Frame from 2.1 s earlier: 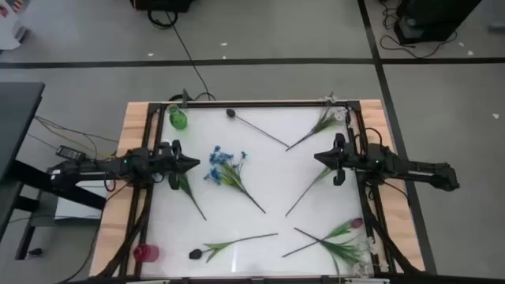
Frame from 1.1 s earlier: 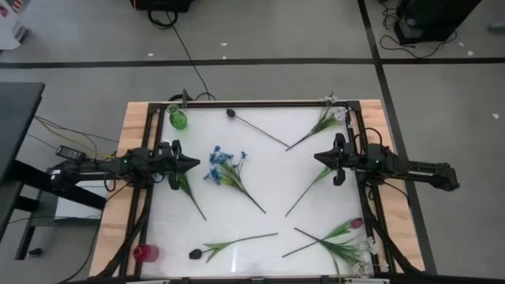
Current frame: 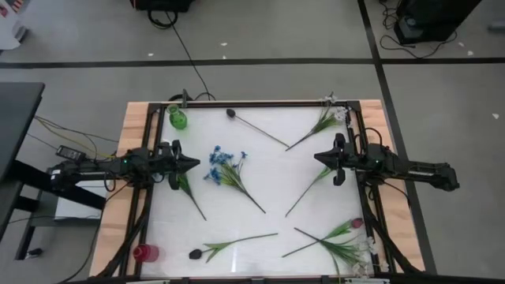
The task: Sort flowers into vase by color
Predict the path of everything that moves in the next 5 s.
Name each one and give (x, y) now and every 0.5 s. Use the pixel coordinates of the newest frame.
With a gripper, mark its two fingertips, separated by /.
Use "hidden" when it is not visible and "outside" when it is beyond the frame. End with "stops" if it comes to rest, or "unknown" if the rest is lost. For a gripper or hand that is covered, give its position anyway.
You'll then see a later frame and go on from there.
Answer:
robot's left gripper: (200, 162)/(200, 163) (200, 161)/(200, 162) (193, 150)/(193, 151) (191, 142)/(191, 143) (202, 147)/(202, 148) (205, 152)/(205, 153) (205, 153)/(205, 153) (194, 162)/(196, 163) (181, 184)/(183, 184) (181, 191)/(191, 189) (184, 187)/(194, 183)
robot's right gripper: (314, 156)/(314, 154) (314, 156)/(314, 154) (314, 155)/(314, 154) (326, 127)/(326, 127) (319, 133)/(319, 133) (308, 135)/(308, 135) (303, 133)/(303, 133) (302, 136)/(303, 136) (300, 142)/(301, 142) (300, 148)/(301, 148) (302, 151)/(304, 150)

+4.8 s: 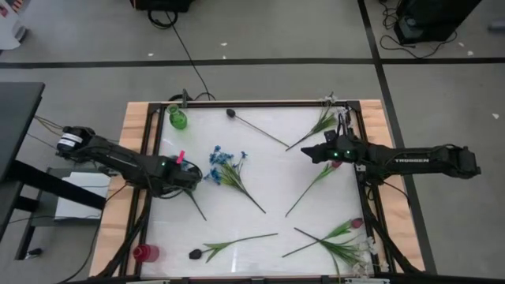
blue flower bunch: (181, 186) (185, 184) (195, 177) (198, 162) (194, 152) (191, 147) (207, 140) (224, 133) (237, 136) (236, 132) (232, 125)
robot's left gripper: (176, 188)/(189, 183) (187, 186)/(191, 184) (199, 178)/(199, 178) (199, 161)/(200, 161) (187, 153)/(188, 154) (189, 150)/(190, 150) (198, 147)/(199, 148) (221, 135)/(221, 137) (233, 144)/(233, 146) (230, 142)/(232, 147) (234, 139)/(235, 147)
robot's right gripper: (301, 149)/(304, 148) (302, 150)/(305, 149) (305, 150)/(306, 147) (310, 146)/(311, 143) (315, 147)/(316, 144) (316, 142)/(316, 139) (296, 138)/(296, 134) (251, 137)/(250, 129) (227, 145)/(228, 135) (233, 138)/(234, 137) (235, 136)/(235, 135)

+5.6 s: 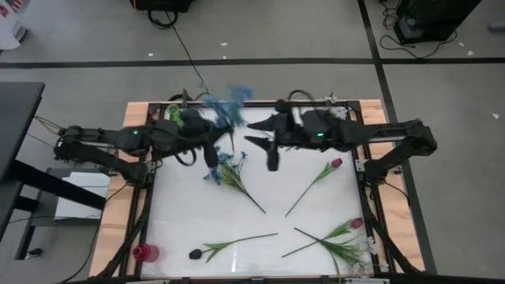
blue flower bunch: (228, 117) (215, 103) (211, 106) (164, 79) (152, 75) (154, 80) (155, 85) (157, 89) (158, 92) stops
robot's left gripper: (229, 124)/(230, 124) (220, 115)/(220, 115) (215, 114)/(215, 114) (171, 86)/(171, 86) (160, 78)/(160, 78) (160, 86)/(161, 86) (163, 94)/(164, 94) (164, 105)/(175, 104) (147, 109)/(163, 110) (134, 99)/(152, 100) (160, 74)/(173, 82)
robot's right gripper: (246, 136)/(249, 125) (279, 134)/(281, 122) (280, 127)/(283, 115) (282, 113)/(288, 104) (283, 108)/(289, 99) (284, 104)/(291, 95) (284, 102)/(291, 93) (286, 98)/(292, 90) (291, 108)/(299, 102) (286, 132)/(293, 126) (304, 158)/(312, 156)

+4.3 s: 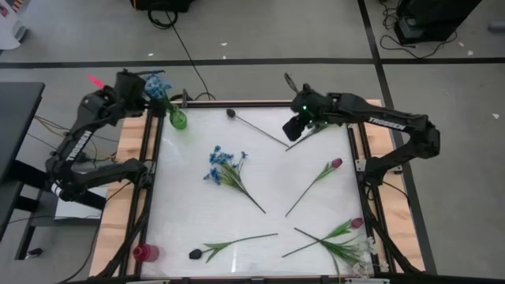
red tulip: (315, 186) (315, 186) (315, 186) (308, 179) (300, 170) (292, 162) (283, 126) (276, 96) (275, 92) (261, 89) (246, 86)
robot's left gripper: (139, 103)/(156, 105) (141, 88)/(158, 91) (193, 74)/(202, 85) (228, 93)/(234, 104) (234, 98)/(238, 109) (248, 99)/(249, 109) (254, 98)/(254, 109) (267, 92)/(267, 103) (273, 95)/(273, 103) (270, 93)/(270, 94) (244, 88)/(244, 88)
robot's right gripper: (288, 125)/(295, 119) (296, 142)/(304, 139) (313, 178)/(322, 177) (314, 175)/(322, 179) (319, 174)/(320, 175) (288, 148)/(289, 148) (275, 112)/(275, 112) (272, 91)/(272, 90) (270, 90)/(270, 89) (271, 93)/(271, 91) (296, 75)/(300, 71)

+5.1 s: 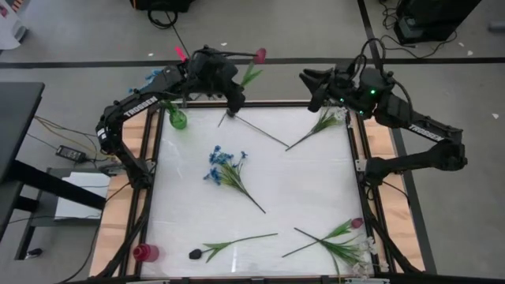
red tulip: (243, 86) (235, 102) (213, 103) (182, 92) (164, 81) (164, 81) (170, 87) (180, 97) stops
robot's left gripper: (243, 90)/(243, 91) (240, 108)/(240, 109) (208, 106)/(209, 107) (184, 89)/(184, 90) (165, 78)/(166, 79) (167, 83)/(167, 83) (168, 86)/(171, 86) (162, 91)/(172, 92) (155, 90)/(164, 92) (211, 113)/(217, 117) (230, 161)/(231, 169)
robot's right gripper: (299, 75)/(303, 71) (302, 72)/(306, 68) (303, 70)/(307, 66) (301, 73)/(305, 69) (299, 74)/(303, 70) (297, 74)/(301, 70) (296, 74)/(301, 70) (296, 76)/(299, 73) (301, 105)/(306, 103) (305, 143)/(308, 141) (279, 163)/(280, 158)

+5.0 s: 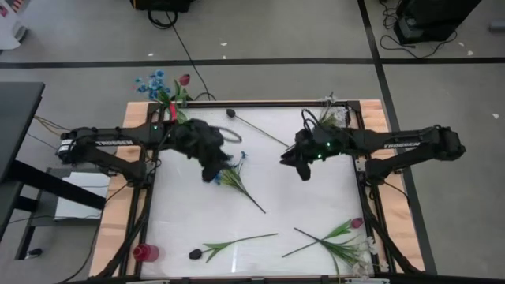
red tulip: (324, 237) (324, 237) (324, 237) (324, 237) (324, 237) (320, 226) (312, 206) (309, 197) (309, 196) (309, 194) (302, 188)
robot's left gripper: (230, 161)/(231, 169) (226, 178)/(227, 186) (232, 195)/(232, 204) (229, 207)/(230, 216) (229, 207)/(229, 216) (230, 206)/(230, 215) (237, 199)/(238, 207) (237, 196)/(238, 204) stops
robot's right gripper: (279, 163)/(280, 158) (271, 196)/(275, 195) (306, 229)/(312, 230) (334, 235)/(341, 235) (329, 240)/(335, 240) (319, 217)/(325, 215) (321, 201)/(327, 202) (304, 193)/(309, 196) (305, 197)/(311, 200) (310, 194)/(312, 195) (302, 191)/(302, 191)

